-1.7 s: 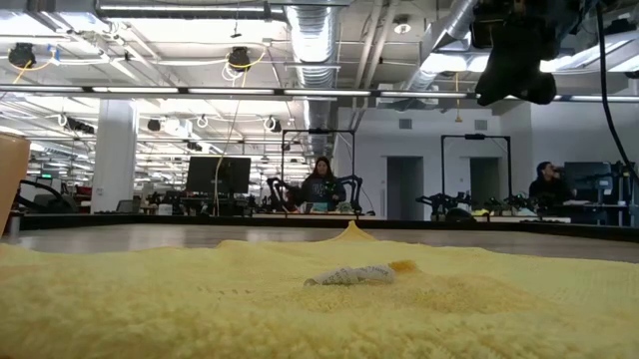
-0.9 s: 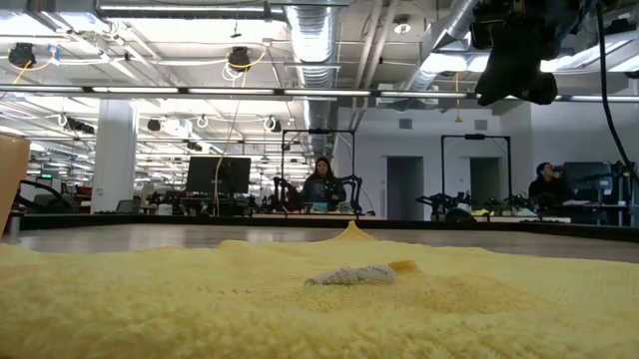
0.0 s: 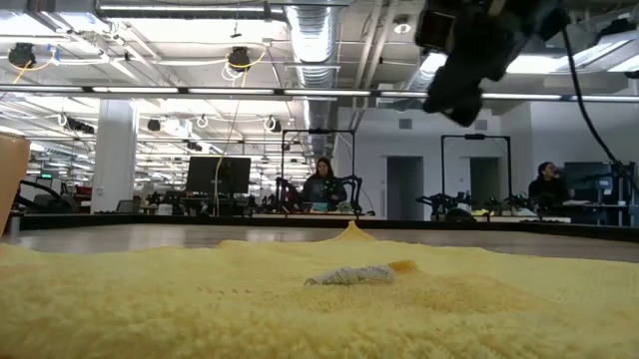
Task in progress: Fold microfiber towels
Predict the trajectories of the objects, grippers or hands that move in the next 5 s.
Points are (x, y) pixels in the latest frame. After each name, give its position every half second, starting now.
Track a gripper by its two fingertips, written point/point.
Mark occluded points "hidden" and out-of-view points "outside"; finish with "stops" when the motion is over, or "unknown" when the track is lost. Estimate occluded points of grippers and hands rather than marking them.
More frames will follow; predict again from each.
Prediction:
yellow microfiber towel: (324, 279) (324, 279) (324, 279) (325, 278) (329, 273) (363, 240) (397, 206) (406, 200) (407, 200) (405, 200) (402, 196)
robot's left gripper: outside outside outside outside outside (158, 75)/(168, 65) (258, 115)/(272, 106) (300, 152)/(301, 144) (304, 198)/(302, 186) (252, 221)/(249, 208) (260, 211)/(260, 210)
robot's right gripper: (434, 94)/(429, 109) (374, 173)/(368, 180) (357, 224)/(352, 228) (356, 234)/(351, 238) (353, 219)/(353, 220) (371, 140)/(371, 140) (393, 94)/(393, 94) (400, 94)/(400, 94) (399, 97)/(399, 97) (399, 101)/(399, 101) (399, 103)/(399, 103)

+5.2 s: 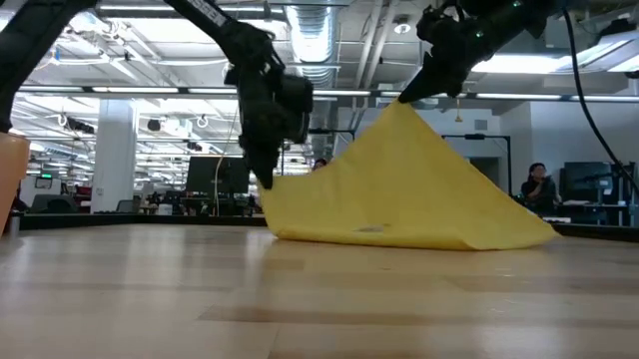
yellow microfiber towel: (401, 194) (355, 150) (344, 158) (344, 158) (346, 163) (354, 178) (361, 194) (361, 211) (361, 219) (359, 225) (357, 231)
robot's left gripper: (266, 191)/(266, 191) (281, 99)/(281, 99) (283, 89)/(283, 89) (285, 86)/(285, 86) (268, 84)/(268, 84) (230, 121)/(230, 121) (242, 145)/(242, 145) (253, 178)/(253, 178) (258, 195)/(258, 195) (267, 200)/(267, 200) (264, 204)/(266, 206)
robot's right gripper: (400, 101)/(400, 101) (400, 67)/(400, 67) (403, 70)/(403, 71) (408, 74)/(408, 74) (441, 100)/(441, 100) (462, 120)/(462, 120) (479, 170)/(479, 170) (463, 206)/(463, 206) (455, 203)/(454, 203) stops

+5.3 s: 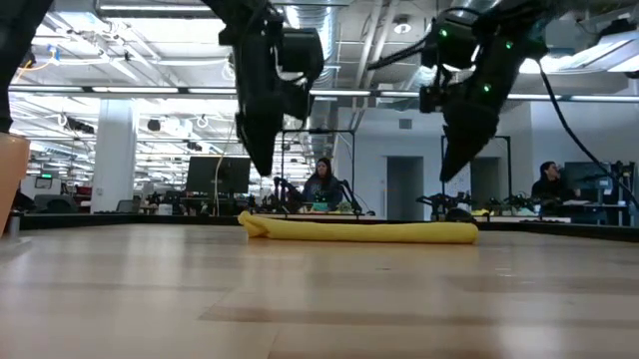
yellow microfiber towel: (357, 231) (357, 231) (357, 231) (357, 228) (356, 224) (369, 221) (391, 220) (416, 223) (424, 224) stops
robot's left gripper: (263, 179)/(266, 178) (268, 184)/(262, 180) (259, 215)/(254, 217) (249, 233)/(246, 238) (281, 206)/(280, 206) (335, 170)/(335, 170) (376, 180)/(376, 180) (419, 193)/(419, 193) (428, 190)/(429, 192) (420, 179)/(424, 181) (404, 201)/(409, 202)
robot's right gripper: (443, 183)/(445, 182) (435, 154)/(435, 159) (432, 152)/(433, 157) (432, 152)/(433, 156) (434, 138)/(436, 144) (440, 117)/(443, 124) (445, 103)/(448, 111) (452, 93)/(455, 103) stops

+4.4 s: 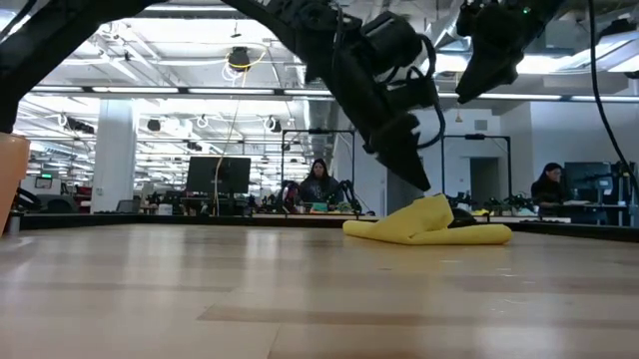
yellow microfiber towel: (425, 226) (426, 227) (427, 227) (427, 227) (427, 227) (427, 227) (427, 227) (427, 227) (427, 227) (436, 221) (446, 221)
robot's left gripper: (423, 186)/(427, 190) (395, 193)/(401, 193) (427, 209)/(434, 211) (420, 183)/(428, 183) (346, 137)/(354, 134) (308, 88)/(315, 85) stops
robot's right gripper: (457, 93)/(460, 102) (457, 93)/(460, 103) (457, 93)/(459, 102) (459, 93)/(460, 103) (459, 111)/(456, 125) (413, 178)/(422, 191) (387, 219)/(402, 226) (394, 227)/(408, 233) (402, 230)/(403, 230) (420, 187)/(420, 187) (459, 192)/(460, 192)

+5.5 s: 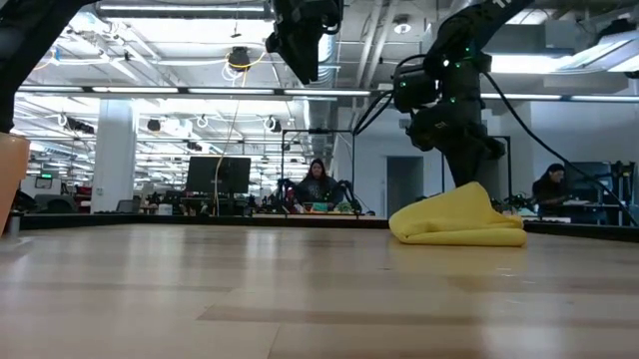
robot's left gripper: (307, 84)/(313, 81) (309, 83)/(315, 78) (323, 118)/(333, 108) (363, 182)/(377, 168) (360, 213)/(375, 200) (386, 232)/(401, 217) (388, 237)/(403, 223) (389, 239)/(405, 225) (390, 238)/(407, 224) (395, 241)/(411, 228) (393, 242)/(408, 234)
robot's right gripper: (461, 191)/(465, 193) (469, 191)/(480, 194) (465, 148)/(477, 155) (457, 109)/(465, 119) (459, 109)/(466, 119) (462, 111)/(469, 120) (462, 112)/(467, 121) (459, 114)/(465, 123) (451, 112)/(457, 120) stops

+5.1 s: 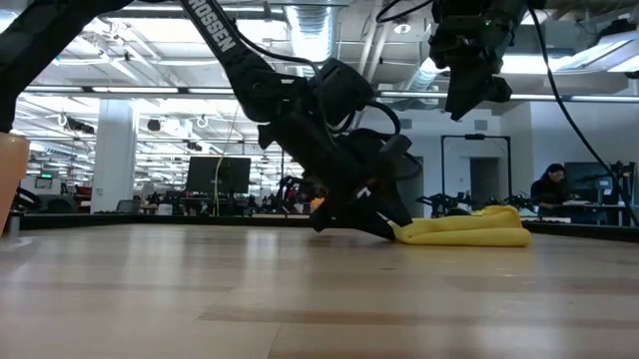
yellow microfiber towel: (462, 229) (472, 227) (412, 214) (367, 208) (301, 198) (199, 167) (97, 136) (15, 112) hidden hidden hidden
robot's left gripper: (394, 247)/(409, 239) (412, 240)/(413, 240) (367, 197)/(367, 197) (337, 176)/(337, 176) (278, 158)/(278, 158) (222, 90)/(222, 90) outside outside outside stops
robot's right gripper: (448, 111)/(454, 119) (448, 111)/(454, 119) (449, 111)/(453, 119) (449, 111)/(452, 118) (449, 111)/(450, 118) (440, 92)/(438, 102) (428, 65)/(424, 78) (415, 30)/(409, 47) (422, 16)/(414, 35) (420, 15)/(413, 34) outside

